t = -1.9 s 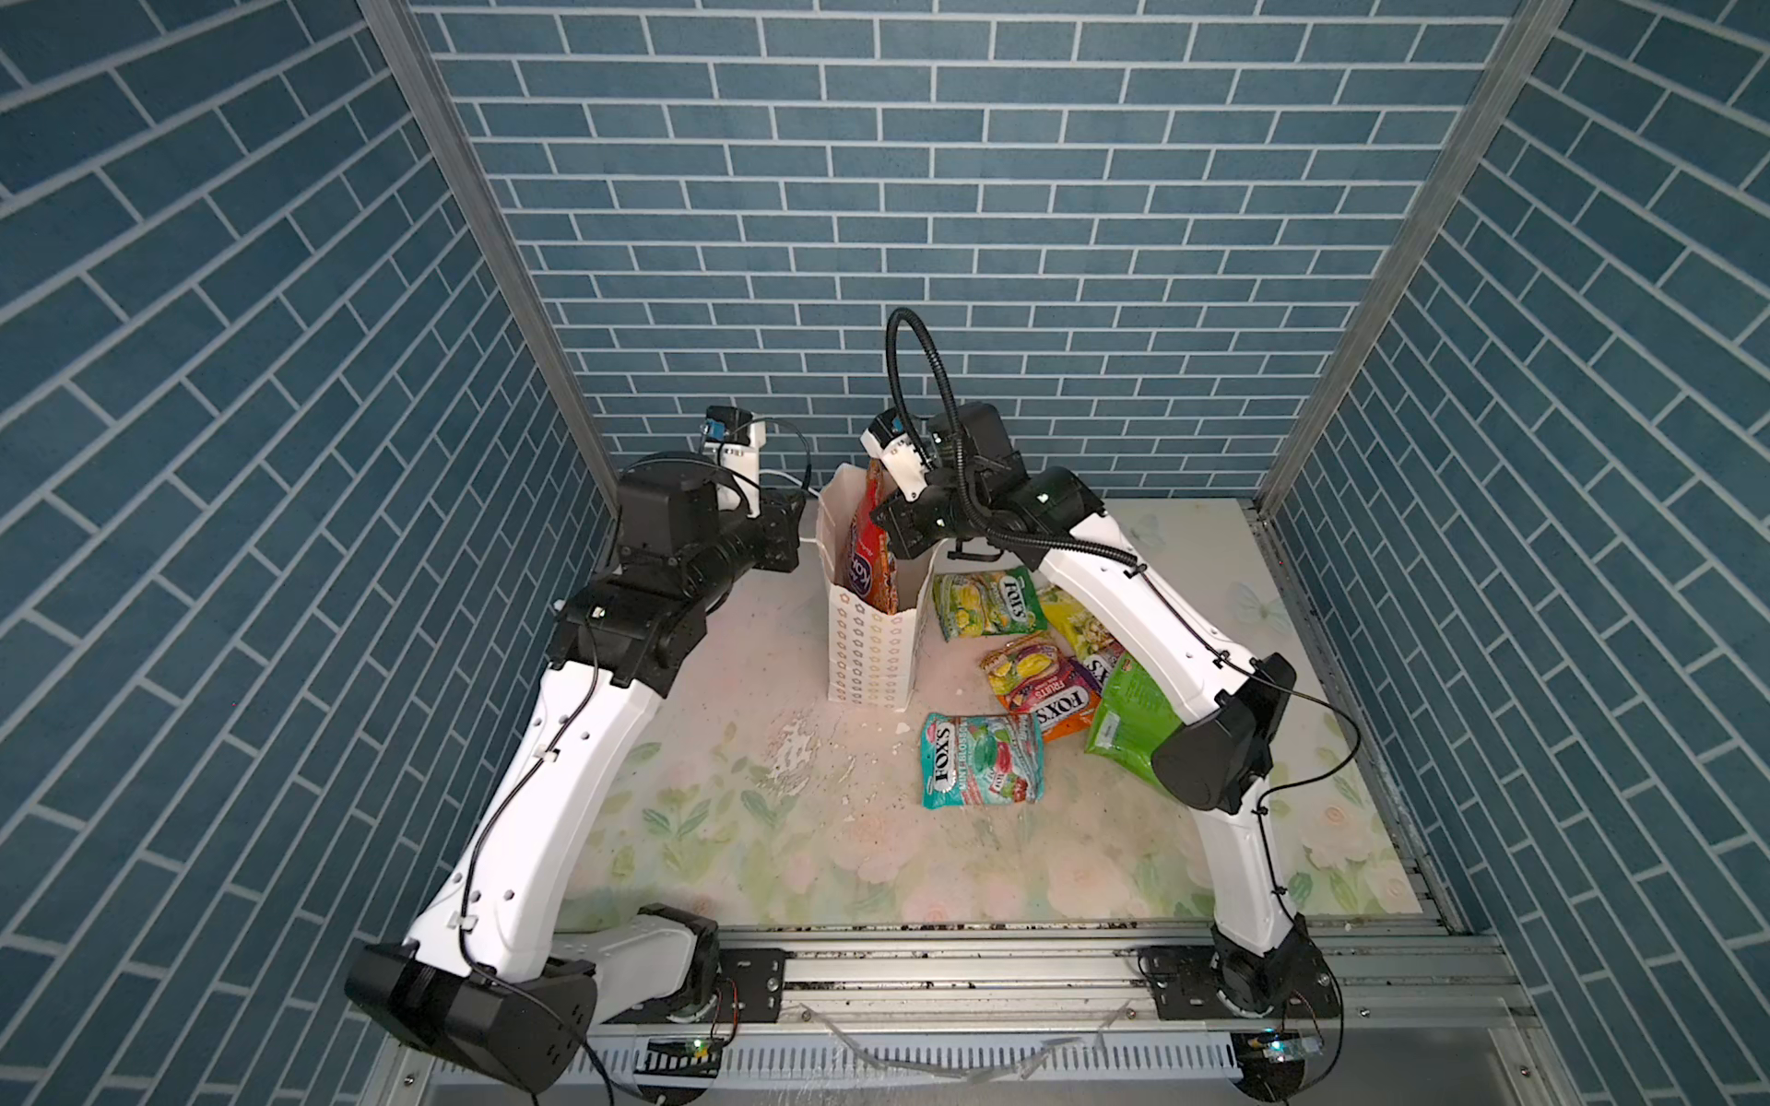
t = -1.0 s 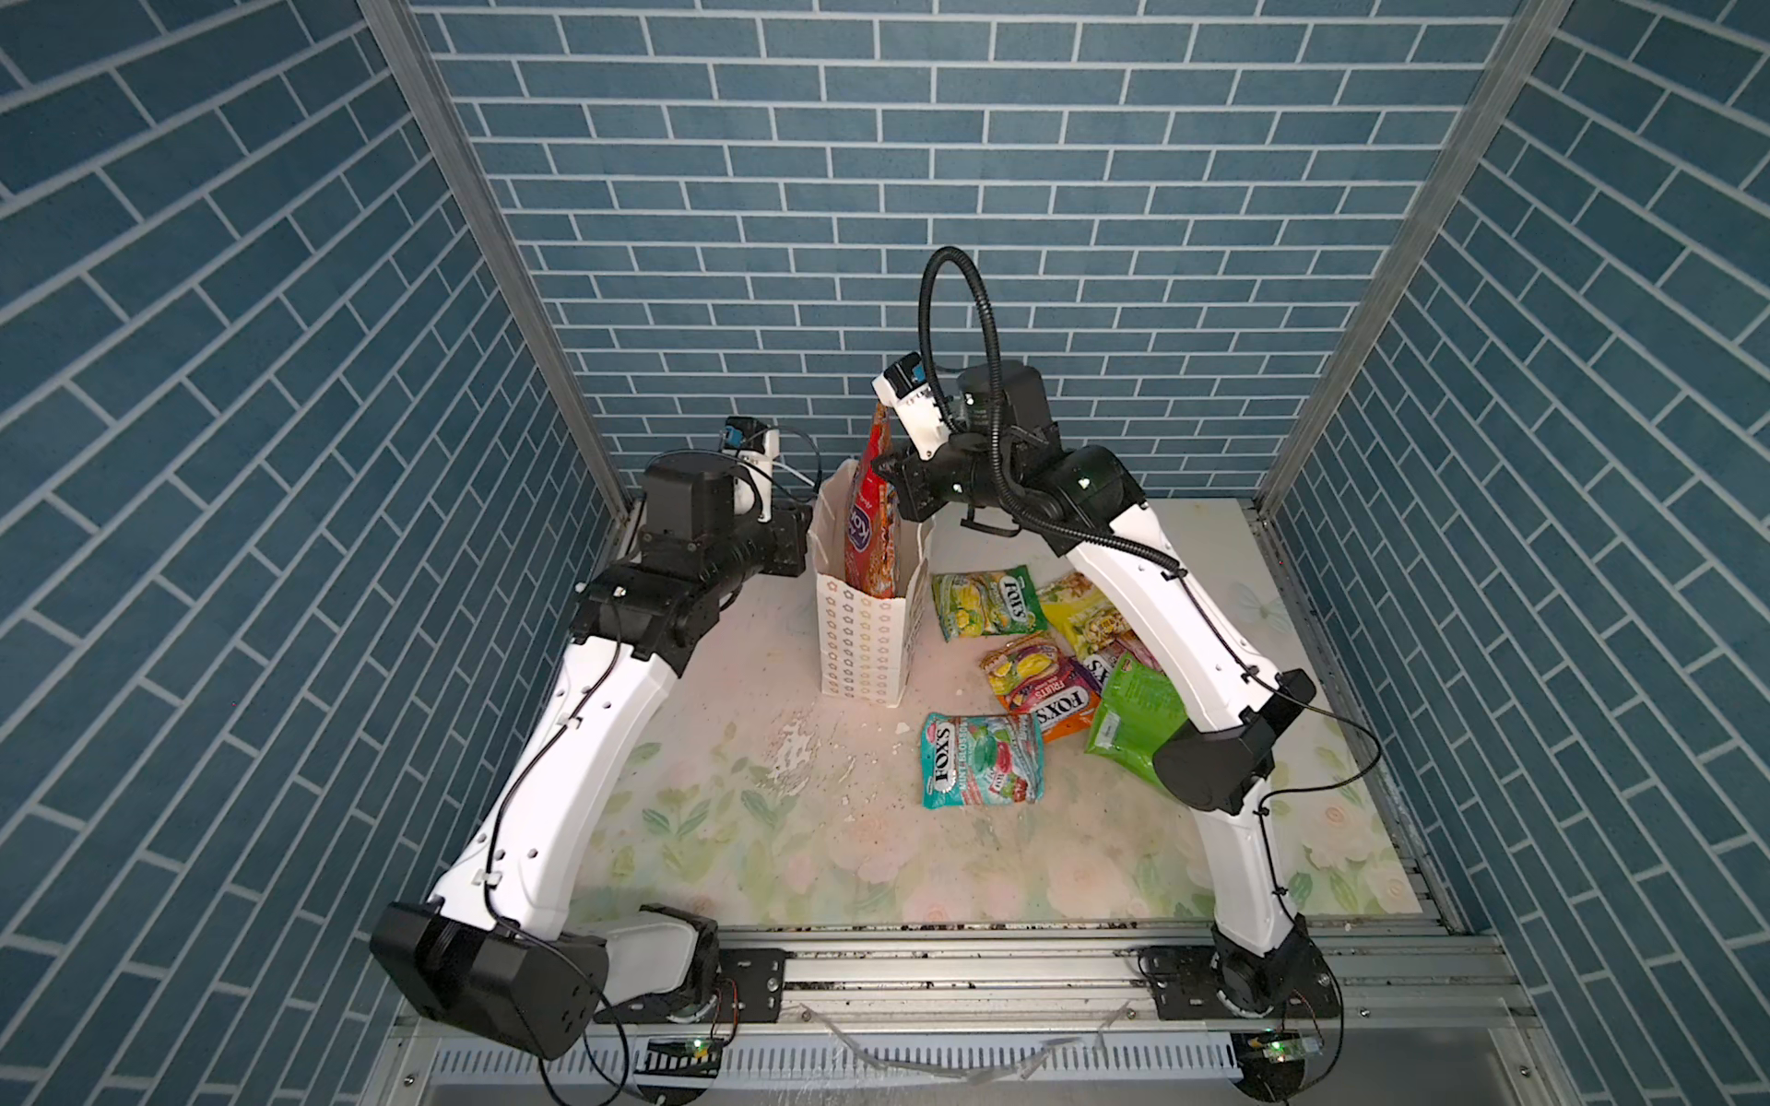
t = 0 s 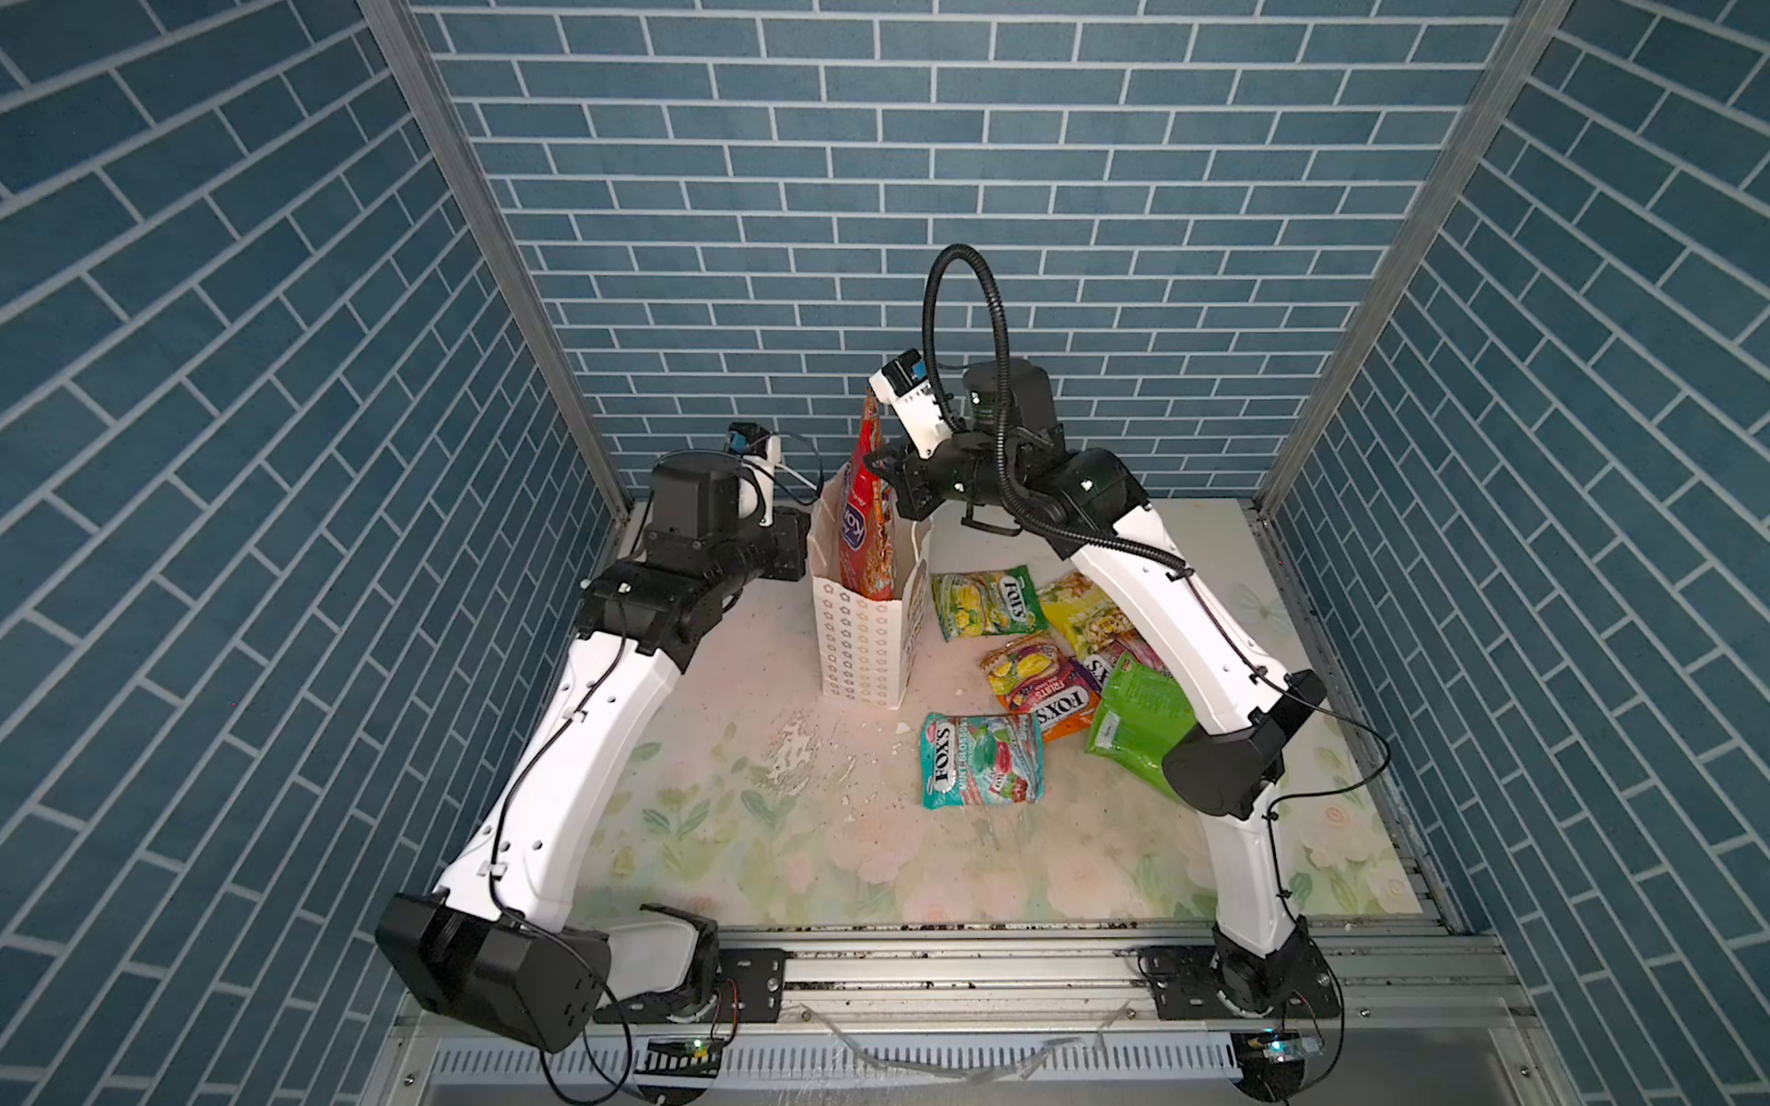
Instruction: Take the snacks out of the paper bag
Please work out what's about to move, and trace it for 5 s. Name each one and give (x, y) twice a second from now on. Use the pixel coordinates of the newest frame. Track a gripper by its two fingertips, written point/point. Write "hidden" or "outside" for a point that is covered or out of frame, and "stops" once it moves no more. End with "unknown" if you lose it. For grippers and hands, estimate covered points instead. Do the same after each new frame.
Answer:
white paper bag: (868, 589) (868, 605) (868, 619) (868, 619) (871, 614) (871, 614) (855, 610) (816, 603) stops
large red snack bag: (868, 523) (868, 506) (875, 494) (929, 484) (1093, 524) (1107, 552) (1103, 597) (990, 608) (957, 586) (918, 606) (902, 613)
robot's left gripper: (787, 518)/(809, 520) (779, 517)/(801, 519) (771, 518)/(794, 520) (762, 532)/(786, 534) (776, 559)/(805, 562) (798, 571)/(823, 572) (807, 569)/(809, 569) (766, 570)/(767, 570) (747, 584)/(754, 583) (744, 581)/(767, 579) (745, 572)/(776, 569)
robot's right gripper: (865, 459)/(865, 459) (861, 433)/(861, 433) (866, 412)/(866, 412) (937, 390)/(937, 390) (1116, 403)/(1116, 403) (1150, 438)/(1150, 438) (1129, 512)/(1129, 512) (1014, 544)/(1014, 544) (952, 533)/(952, 533) (919, 542)/(919, 542) (903, 542)/(903, 542)

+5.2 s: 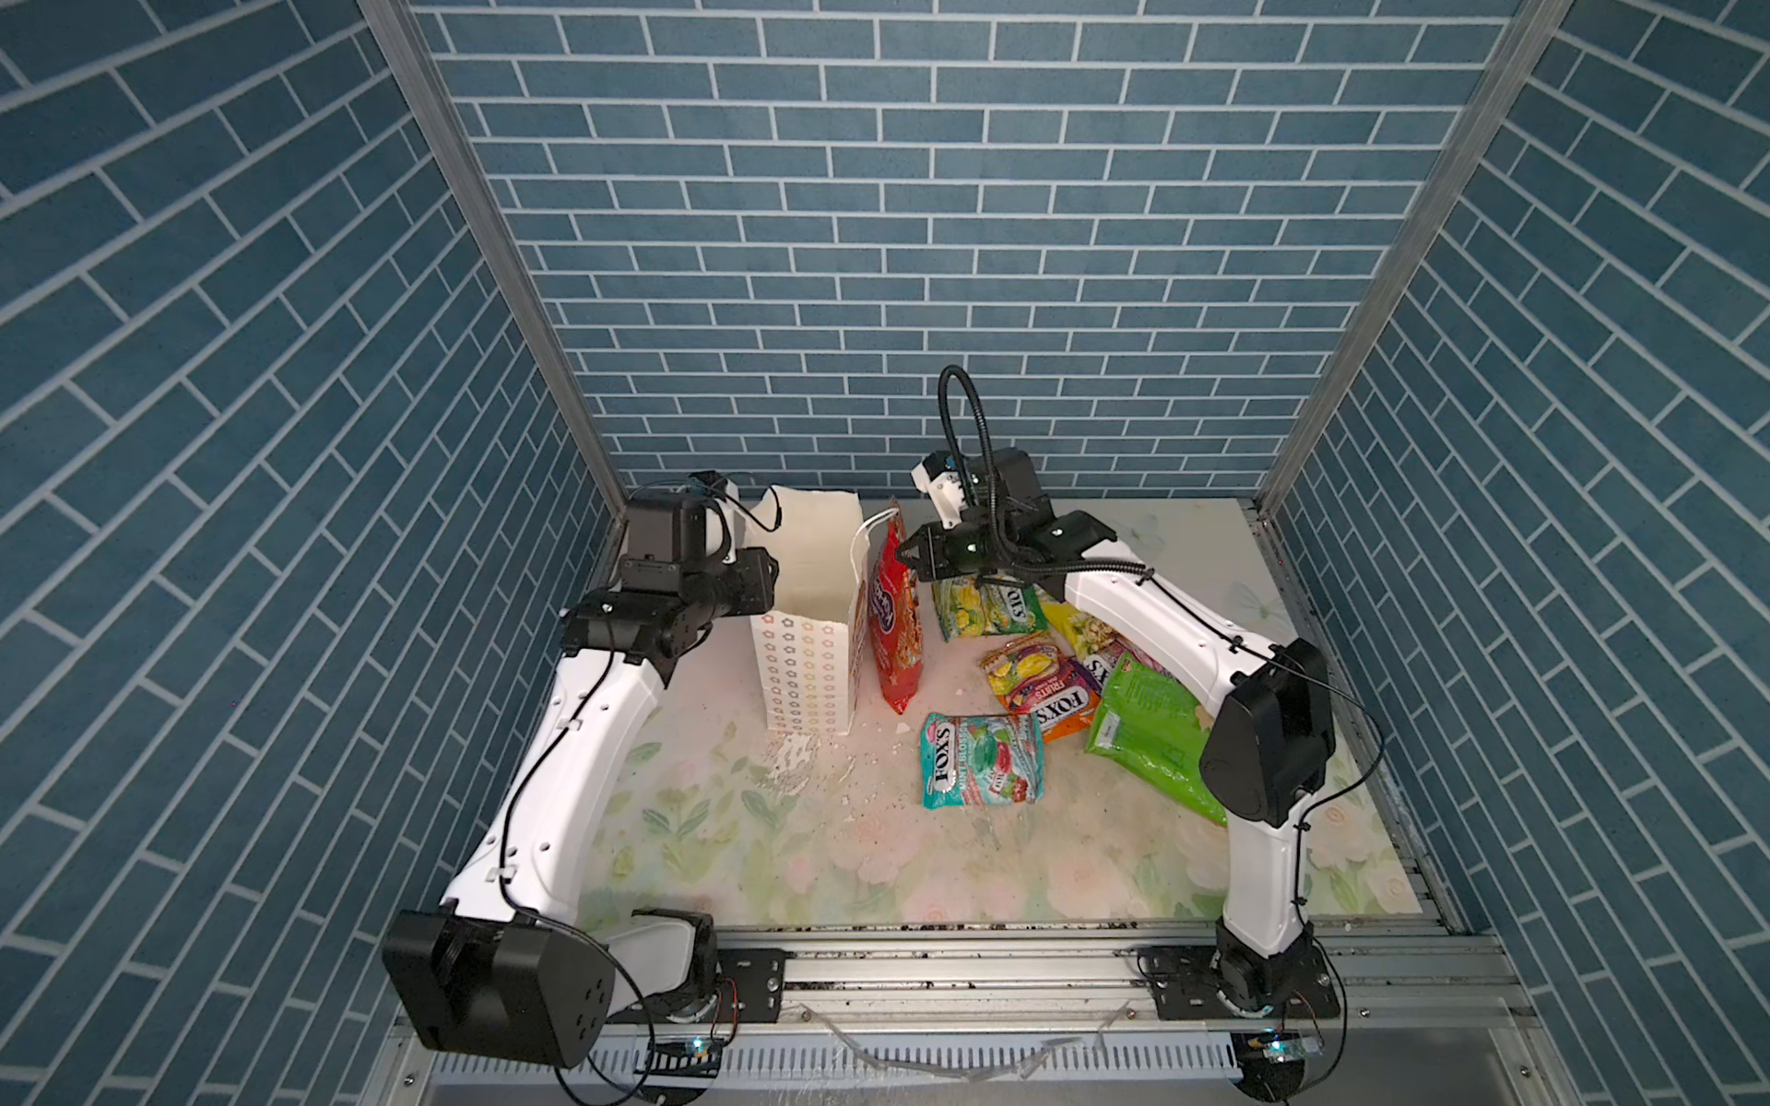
white paper bag: (810, 611) (805, 611) (799, 608) (790, 605) (783, 603) (783, 603) (782, 603) (780, 601) (787, 588) (802, 564) (805, 561)
large red snack bag: (896, 617) (899, 628) (910, 647) (905, 653) (904, 658) (913, 660) stops
robot's left gripper: (746, 569)/(777, 567) (744, 566)/(777, 564) (732, 552)/(767, 550) (730, 550)/(766, 547) (728, 550)/(764, 548) (723, 546)/(759, 544) (696, 553)/(737, 550) (632, 603)/(687, 590) (666, 688)/(734, 680) (688, 662)/(756, 660) (697, 652)/(765, 654)
robot's right gripper: (895, 553)/(895, 553) (918, 569)/(918, 569) (944, 600)/(944, 600) (941, 623)/(941, 623) (945, 641)/(951, 640) (985, 630)/(1000, 628) (1083, 571)/(1102, 571) (1228, 566)/(1256, 575) (1238, 581)/(1265, 591) (1241, 624)/(1270, 634) (1225, 659)/(1255, 668)

